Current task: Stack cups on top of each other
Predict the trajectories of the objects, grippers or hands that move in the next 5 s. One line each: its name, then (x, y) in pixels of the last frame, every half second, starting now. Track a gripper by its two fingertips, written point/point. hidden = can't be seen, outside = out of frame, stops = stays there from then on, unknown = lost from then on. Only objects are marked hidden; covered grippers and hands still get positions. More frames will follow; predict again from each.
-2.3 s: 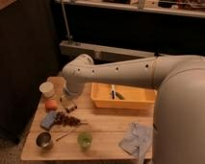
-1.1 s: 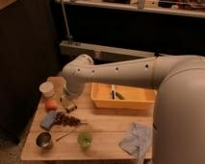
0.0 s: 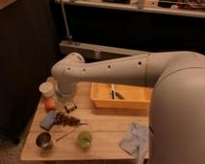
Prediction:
metal cup: (45, 141) (45, 141) (45, 141) (45, 141) (45, 141) (45, 141) (45, 141) (45, 141) (48, 138) (37, 138) (34, 142)
robot's right gripper: (58, 109)/(70, 98) (43, 125)/(56, 111) (42, 130)/(54, 115) (43, 128)/(54, 114) (38, 133)/(49, 119) (38, 133)/(49, 119) (43, 138)/(54, 124) (43, 140)/(54, 126) (49, 135)/(53, 130) (41, 131)/(42, 130) (39, 133)/(40, 131)

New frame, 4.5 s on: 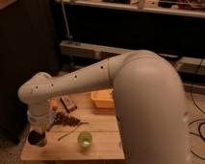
metal cup: (37, 138) (34, 142) (60, 153) (89, 147) (92, 141) (95, 136) (92, 128) (89, 127) (87, 130) (85, 132) (84, 133)
robot's right gripper: (41, 131)/(42, 130) (39, 133)/(40, 131) (64, 143)/(66, 142) (94, 141)/(96, 139) (98, 139)/(99, 137) (101, 131)/(102, 130) (100, 121)/(101, 120) (95, 123)/(96, 123) (92, 125)/(93, 124) (90, 126)/(91, 126) (88, 128)/(89, 127)

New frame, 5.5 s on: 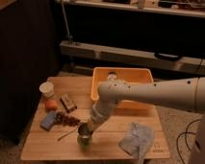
metal cup: (85, 133) (85, 135) (85, 137) (86, 138) (86, 138) (86, 138) (86, 138) (86, 138) (86, 137) (80, 138) (76, 136)
green translucent cup: (85, 141) (85, 141) (85, 140) (86, 140) (86, 140) (86, 140) (86, 140) (86, 140) (86, 139) (80, 140) (76, 139)
robot's right gripper: (90, 128)/(91, 127) (86, 131)/(95, 127) (84, 135)/(100, 127) (78, 135)/(95, 127) (80, 136)/(97, 128) (80, 137)/(97, 130) (82, 138)/(99, 130) (81, 138)/(97, 131) (85, 138)/(96, 134) (83, 139)/(89, 136) (80, 136)/(82, 134)

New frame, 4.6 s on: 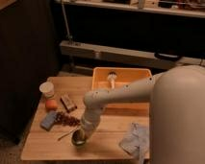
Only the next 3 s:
metal cup: (79, 138) (75, 135) (71, 115) (70, 110) (68, 107) (62, 96) (56, 83)
green translucent cup: (79, 140) (75, 138) (71, 119) (70, 114) (68, 111) (62, 100) (56, 86)
robot's right gripper: (82, 138)/(86, 136) (80, 134)/(82, 133) (76, 116)/(79, 115) (75, 109)/(78, 109) (75, 109)/(78, 108) (66, 97)/(69, 97) (61, 83)/(64, 83)

